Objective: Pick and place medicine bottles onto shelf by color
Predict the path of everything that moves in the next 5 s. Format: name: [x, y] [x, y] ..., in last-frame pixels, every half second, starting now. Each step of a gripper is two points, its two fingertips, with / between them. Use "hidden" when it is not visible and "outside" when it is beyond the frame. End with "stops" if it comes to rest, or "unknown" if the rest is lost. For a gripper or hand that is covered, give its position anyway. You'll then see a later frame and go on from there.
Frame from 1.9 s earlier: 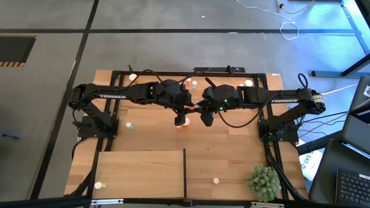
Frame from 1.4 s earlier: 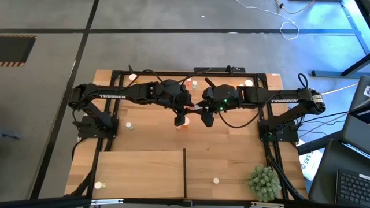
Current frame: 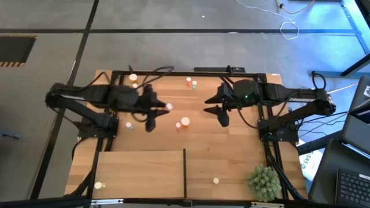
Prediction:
red medicine bottle with white cap: [168, 107] [149, 120] [136, 142] [126, 156] [119, 159] [119, 156] [120, 146] [118, 144] [116, 148] [114, 150] [112, 152]
robot's left gripper: [169, 107]/[169, 111] [151, 118]/[152, 122] [140, 142]/[140, 147] [128, 158]/[127, 163] [122, 165]/[121, 170] [123, 154]/[122, 159] [124, 145]/[124, 150] [124, 143]/[123, 147] [120, 147]/[119, 152] [119, 150]/[117, 154] [117, 151]/[115, 156]
robot's right gripper: [204, 110]/[205, 103] [204, 113]/[205, 106] [201, 110]/[201, 102] [196, 108]/[196, 100] [187, 113]/[188, 105] [187, 113]/[188, 104] [187, 111]/[188, 103] stops

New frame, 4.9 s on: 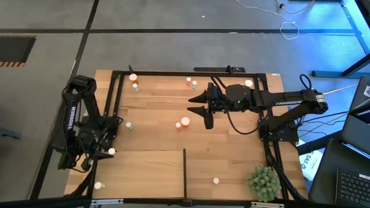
red medicine bottle with white cap: [112, 152] [113, 151] [114, 150] [114, 150] [114, 150] [114, 150] [112, 151] [110, 147] [110, 141] [109, 135] [113, 140]
robot's left gripper: [116, 152]/[114, 156] [118, 152]/[116, 156] [117, 153]/[115, 157] [117, 152]/[115, 156] [117, 152]/[115, 156] [117, 152]/[115, 156] [117, 152]/[115, 156] [115, 148]/[112, 152] [115, 140]/[112, 144] [113, 136]/[110, 140] [106, 143]/[102, 147]
robot's right gripper: [187, 109]/[188, 101] [187, 108]/[188, 101] [187, 108]/[188, 101] [180, 103]/[181, 95] [155, 116]/[155, 108] [150, 127]/[149, 119] [150, 127]/[149, 120] [150, 127]/[149, 120] [150, 127]/[149, 120] [153, 126]/[152, 118] [156, 125]/[154, 118]

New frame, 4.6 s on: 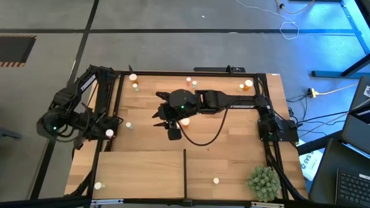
red medicine bottle with white cap: [109, 134] [114, 141] [120, 148] [125, 155] [143, 159] [153, 166] [162, 173] [171, 181] [173, 183] stops
robot's left gripper: [111, 138]/[108, 142] [106, 143]/[102, 148] [105, 149]/[101, 154] [130, 156]/[127, 161] [147, 159]/[145, 164] [160, 173]/[158, 179] [168, 183]/[167, 188] [174, 183]/[173, 188] stops
robot's right gripper: [154, 125]/[153, 118] [156, 125]/[154, 117] [160, 124]/[159, 116] [166, 125]/[164, 117] [173, 123]/[171, 115] [183, 124]/[181, 116] [188, 127]/[185, 120] stops

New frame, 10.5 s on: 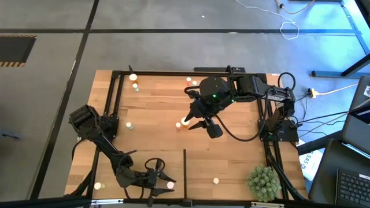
robot's left gripper: [176, 183]/[175, 191] [176, 183]/[175, 191] [176, 182]/[175, 190] [174, 176]/[173, 184] [169, 170]/[169, 176] [165, 164]/[164, 169] [157, 146]/[158, 152] [136, 119]/[138, 123] [151, 127]/[152, 133] [169, 125]/[169, 130] [141, 110]/[142, 113]
robot's right gripper: [189, 129]/[185, 122] [189, 130]/[185, 122] [189, 129]/[185, 122] [189, 130]/[185, 122] [189, 130]/[185, 122] [189, 130]/[185, 122] [189, 129]/[185, 122] [189, 129]/[185, 122] [187, 129]/[183, 121] [191, 128]/[187, 120] [207, 115]/[206, 108]

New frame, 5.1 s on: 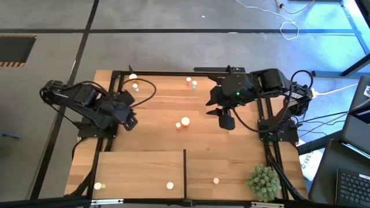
robot's left gripper: [134, 111]/[136, 114] [127, 114]/[130, 116] [125, 117]/[129, 118] [127, 118]/[131, 119] [125, 118]/[132, 121] [123, 122]/[132, 126] [125, 123]/[133, 127] [126, 121]/[134, 125] [126, 123]/[134, 126] [127, 123]/[132, 126] [128, 125]/[132, 127]

